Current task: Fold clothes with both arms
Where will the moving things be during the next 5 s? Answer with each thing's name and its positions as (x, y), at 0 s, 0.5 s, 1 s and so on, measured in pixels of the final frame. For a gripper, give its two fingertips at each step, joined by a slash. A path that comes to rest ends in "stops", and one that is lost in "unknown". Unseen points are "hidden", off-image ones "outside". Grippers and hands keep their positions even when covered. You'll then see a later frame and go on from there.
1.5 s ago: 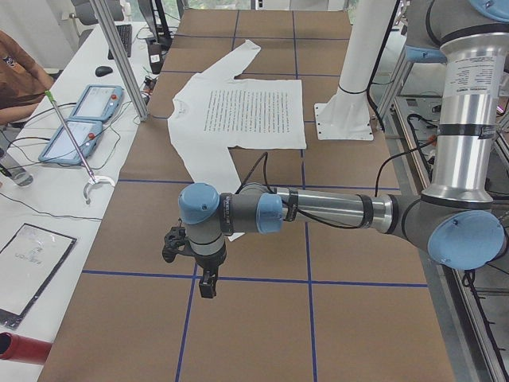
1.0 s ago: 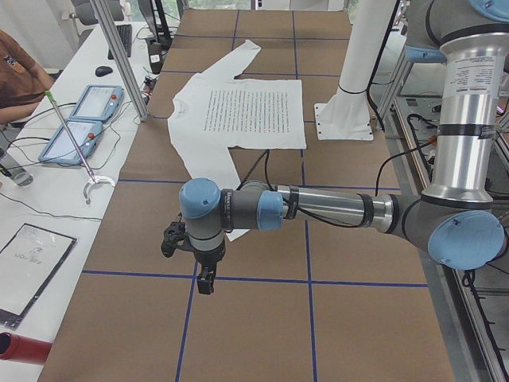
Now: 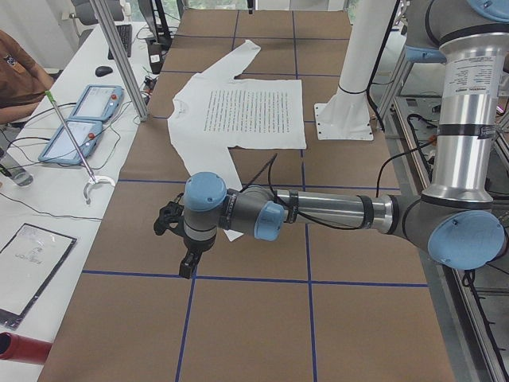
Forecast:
robot's right gripper: (252, 15)/(250, 10) (248, 37)/(248, 30) (249, 48)/(248, 41) (248, 50)/(249, 43) (249, 52)/(250, 45) (251, 52)/(251, 46) (252, 51)/(252, 45) (253, 49)/(253, 48) (254, 45)/(254, 45) (243, 43)/(243, 42) (216, 42)/(216, 42)

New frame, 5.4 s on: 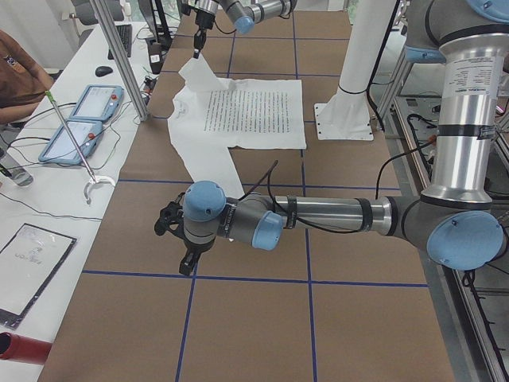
robot's left gripper: (189, 268)/(204, 242) (190, 269)/(205, 242) (190, 269)/(205, 243) (189, 269)/(204, 242) (189, 269)/(204, 242) (189, 265)/(200, 237) (206, 241)/(209, 216) (231, 227)/(229, 206) (239, 233)/(237, 213) (244, 240)/(242, 220) (245, 240)/(243, 221)
robot's right gripper: (197, 59)/(197, 59) (208, 95)/(208, 94) (218, 110)/(218, 110) (222, 117)/(223, 117) (226, 125)/(227, 122) (227, 123)/(229, 116) (224, 98)/(227, 87) (226, 61)/(226, 52) (229, 42)/(227, 33) stops

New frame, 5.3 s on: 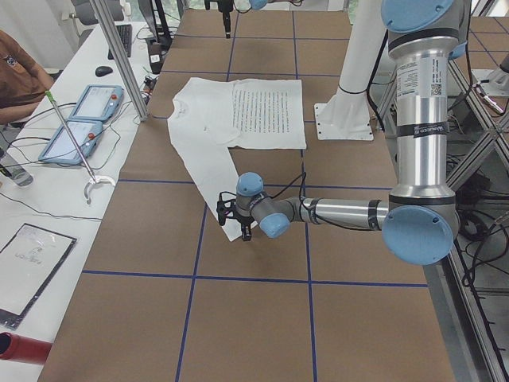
white long-sleeved shirt with black text: (228, 131) (228, 131) (228, 131) (229, 128) (229, 124) (230, 120) (231, 114) (233, 110) (234, 111) stops
robot's left gripper: (245, 239)/(243, 222) (245, 235)/(244, 226) (245, 226)/(245, 225) (245, 201)/(245, 201) (232, 147)/(232, 146) (217, 95)/(217, 95) (202, 57)/(202, 56) (214, 49)/(214, 48) (221, 60)/(221, 60) (235, 72)/(234, 72) (239, 75)/(236, 65)
robot's right gripper: (229, 40)/(228, 32) (229, 40)/(228, 32) (229, 40)/(228, 32) (231, 38)/(230, 30) (240, 36)/(239, 28) (244, 36)/(243, 28) stops

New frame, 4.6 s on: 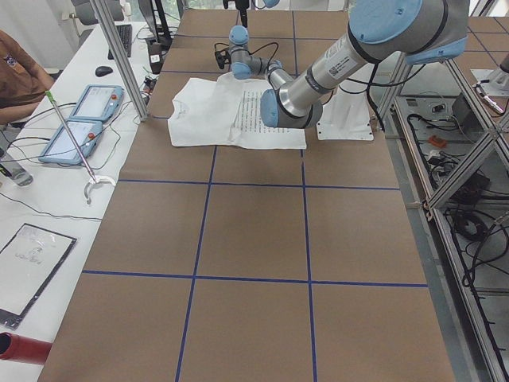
robot's left gripper: (236, 73)/(236, 72) (239, 76)/(236, 63) (241, 82)/(236, 66) (250, 104)/(249, 88) (265, 126)/(265, 110) (270, 132)/(270, 116) (271, 132)/(271, 116) (272, 131)/(272, 115) (272, 132)/(272, 116) (272, 134)/(272, 118) (284, 147)/(282, 131)
robot's right gripper: (247, 34)/(245, 26) (246, 35)/(245, 27) (246, 38)/(245, 31) (255, 53)/(255, 47) (275, 69)/(276, 62) (290, 80)/(290, 71) (297, 86)/(297, 77) (298, 86)/(297, 79) (298, 86)/(298, 81) stops

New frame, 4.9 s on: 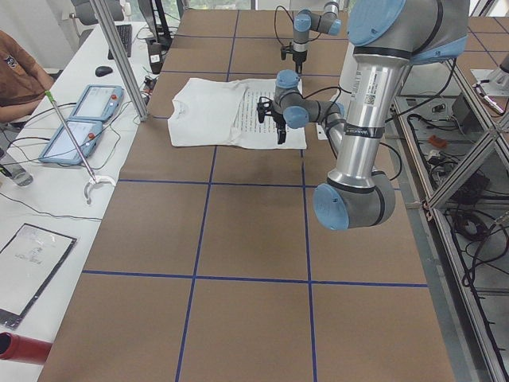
white long-sleeved shirt with black text: (235, 114) (235, 114) (235, 114) (235, 114) (235, 114) (235, 114) (236, 114) (240, 112) (245, 110) (255, 109) (259, 109)
robot's left gripper: (279, 143)/(277, 127) (300, 151)/(297, 137) (305, 150)/(303, 138) (303, 151)/(301, 141) (303, 151)/(302, 143) (303, 151)/(302, 145) (303, 147)/(303, 146) (305, 137)/(305, 137) (310, 125)/(310, 125) (325, 113)/(325, 113) (327, 110)/(327, 109)
robot's right gripper: (298, 82)/(298, 82) (297, 81)/(297, 81) (297, 80)/(297, 80) (296, 80)/(296, 80) (296, 80)/(296, 79) (296, 79)/(296, 79) (295, 79)/(295, 79) (294, 75)/(294, 75) (299, 62)/(299, 62) (314, 53)/(314, 53) (309, 48)/(309, 48)

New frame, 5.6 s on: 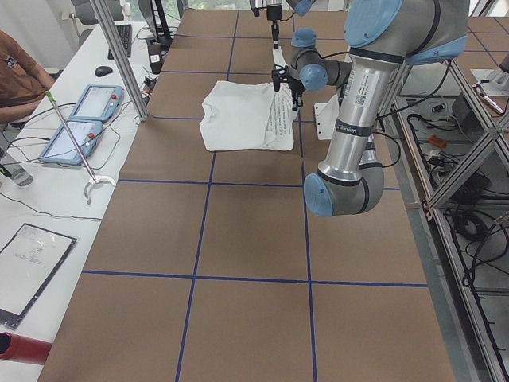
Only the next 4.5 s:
white long-sleeved shirt with black text: (252, 112) (246, 111) (241, 111) (235, 110) (234, 111) (233, 113) stops
robot's left gripper: (294, 110)/(294, 110) (261, 110)/(261, 109) (232, 120)/(232, 119) (214, 128)/(214, 127) (210, 135)/(210, 135) (209, 137)/(209, 136) (208, 133)/(208, 133) (209, 138)/(209, 130) (211, 139)/(211, 123) (216, 134)/(216, 118)
robot's right gripper: (277, 50)/(277, 50) (253, 47)/(253, 47) (233, 49)/(233, 49) (218, 58)/(218, 57) (214, 64)/(214, 63) (215, 67)/(215, 66) (216, 69)/(216, 69) (216, 73)/(218, 70) (224, 65)/(226, 61) (243, 65)/(246, 61)

